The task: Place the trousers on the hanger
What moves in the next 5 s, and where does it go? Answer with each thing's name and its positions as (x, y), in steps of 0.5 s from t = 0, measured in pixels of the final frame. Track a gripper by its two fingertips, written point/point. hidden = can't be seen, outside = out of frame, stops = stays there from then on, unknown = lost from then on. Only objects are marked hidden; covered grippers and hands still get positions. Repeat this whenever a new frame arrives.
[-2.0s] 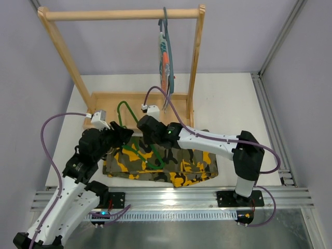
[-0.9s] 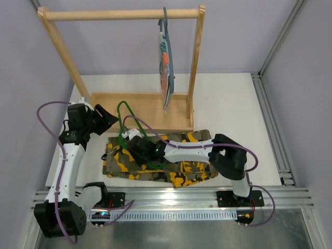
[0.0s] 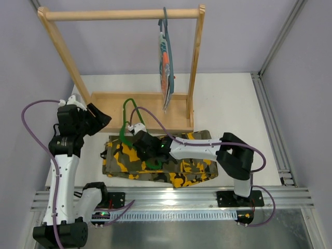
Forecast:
green hanger: (137, 135) (133, 127) (129, 124) (130, 127) (130, 127) (129, 131) (127, 135) (125, 139) (125, 139) (128, 138) (145, 138)
robot's left gripper: (103, 123)/(111, 118) (111, 133)/(118, 126) (109, 139)/(117, 131) (108, 137)/(114, 128) (110, 138)/(115, 128) (114, 130)/(114, 128) (112, 128)/(112, 128) (110, 130)/(110, 129) (111, 130)/(112, 130) (112, 132)/(116, 126) (110, 128)/(117, 120)
robot's right gripper: (139, 155)/(140, 154) (134, 144)/(135, 143) (128, 143)/(129, 143) (131, 146)/(132, 146) (129, 145)/(130, 145) (130, 148)/(131, 148) (129, 149)/(138, 147) (122, 154)/(131, 146) (122, 151)/(128, 145) (129, 142)/(129, 142) (150, 144)/(150, 144)

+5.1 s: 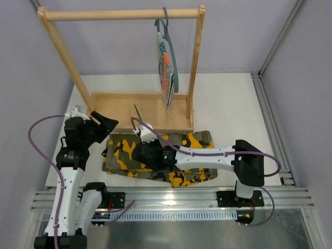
green hanger: (148, 138) (163, 147) (175, 154) stops
robot's left gripper: (110, 129)/(117, 121) (113, 147)/(121, 139) (102, 155)/(111, 144) (102, 160)/(112, 148) (105, 161)/(113, 149) (102, 159)/(111, 149) (108, 155)/(108, 155) (100, 148)/(111, 137) (102, 148)/(110, 136) (104, 158)/(111, 146) (109, 154)/(110, 152)
robot's right gripper: (152, 145)/(153, 145) (170, 156)/(170, 156) (179, 167)/(179, 167) stops

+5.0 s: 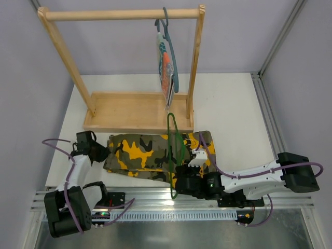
green hanger: (175, 155) (169, 155) (165, 154) stops
robot's left gripper: (109, 153)/(110, 152) (110, 149)/(110, 149) (119, 146)/(119, 146) (131, 147)/(131, 147) (104, 154)/(114, 138) (102, 170)/(108, 151) (107, 175)/(110, 158) (110, 170)/(111, 157) (110, 159)/(110, 158) (121, 148)/(122, 148) (124, 148)/(124, 148)
robot's right gripper: (177, 167)/(177, 167) (170, 165)/(171, 165) (168, 165)/(168, 165) (167, 165)/(167, 165) (168, 165)/(168, 165) stops

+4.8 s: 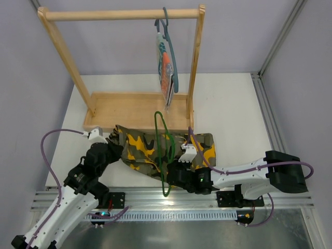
camouflage trousers: (165, 154) (167, 155) (171, 156) (179, 159) (181, 160) (183, 161) (183, 161) (181, 160) (180, 160) (167, 161) (166, 161)
green hanger: (165, 154) (169, 151) (169, 150) (170, 150) (173, 151) (175, 151) (176, 151) (176, 151) (172, 150) (153, 144) (165, 149)
robot's left gripper: (121, 147)/(122, 147) (126, 145)/(127, 145) (135, 144)/(135, 144) (157, 155)/(157, 155) (169, 161)/(170, 162) (173, 164)/(175, 166) (162, 142)/(172, 146) (132, 158)/(143, 154) (127, 144)/(139, 139) (105, 133)/(120, 127) (129, 153)/(139, 150)
robot's right gripper: (169, 165)/(169, 165) (171, 162)/(171, 162) (171, 161)/(171, 161) (172, 163)/(172, 163) (175, 163)/(175, 163) (178, 163)/(178, 163) (178, 163)/(178, 163) (178, 163)/(178, 163) (174, 160)/(174, 160) (153, 153)/(154, 153) (167, 158)/(168, 158)

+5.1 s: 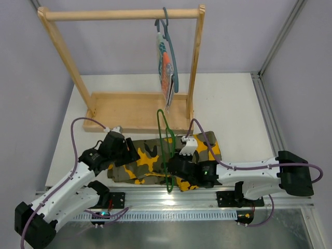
green hanger: (168, 150) (171, 151) (172, 151) (171, 151) (166, 151) (160, 151) (160, 152) stops
robot's left gripper: (129, 160)/(139, 156) (124, 154)/(134, 150) (145, 172)/(149, 171) (133, 169)/(141, 166) (140, 152)/(152, 149) (156, 153)/(165, 152) (152, 152)/(161, 151) (159, 152)/(167, 151) (160, 149)/(168, 147) (163, 150)/(169, 149) (167, 150)/(169, 150)
robot's right gripper: (170, 160)/(171, 160) (174, 161)/(174, 161) (174, 161)/(175, 161) (174, 160)/(175, 160) (170, 159)/(171, 159) (163, 159)/(165, 159) (164, 158)/(164, 158) (168, 159)/(168, 159) (166, 161)/(166, 161) stops

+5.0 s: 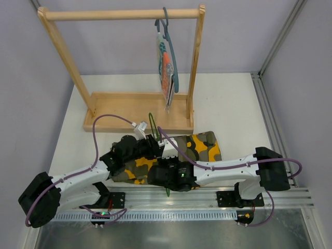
camouflage trousers: (166, 161) (166, 161) (168, 161) (168, 161) (166, 161) (154, 163) (149, 164) stops
green hanger: (160, 154) (162, 154) (167, 156) (166, 158) (165, 160) (164, 160) (163, 161) (161, 163) (160, 164) (153, 170) (151, 173)
robot's left gripper: (167, 150)/(169, 150) (168, 152)/(169, 151) (173, 152)/(174, 152) (171, 157)/(173, 157) (169, 156)/(170, 155) (168, 155)/(169, 155) (163, 157)/(165, 157) (158, 158)/(159, 158) (154, 161)/(156, 160) (146, 166)/(147, 166) (143, 167)/(144, 166)
robot's right gripper: (164, 161)/(165, 161) (174, 169)/(186, 167) (204, 143)/(218, 147) (208, 153)/(220, 159) (208, 152)/(208, 152) (174, 160)/(174, 160) (193, 148)/(193, 148) (192, 152)/(192, 152) (168, 156)/(169, 156) (171, 152)/(171, 152) (164, 159)/(164, 159)

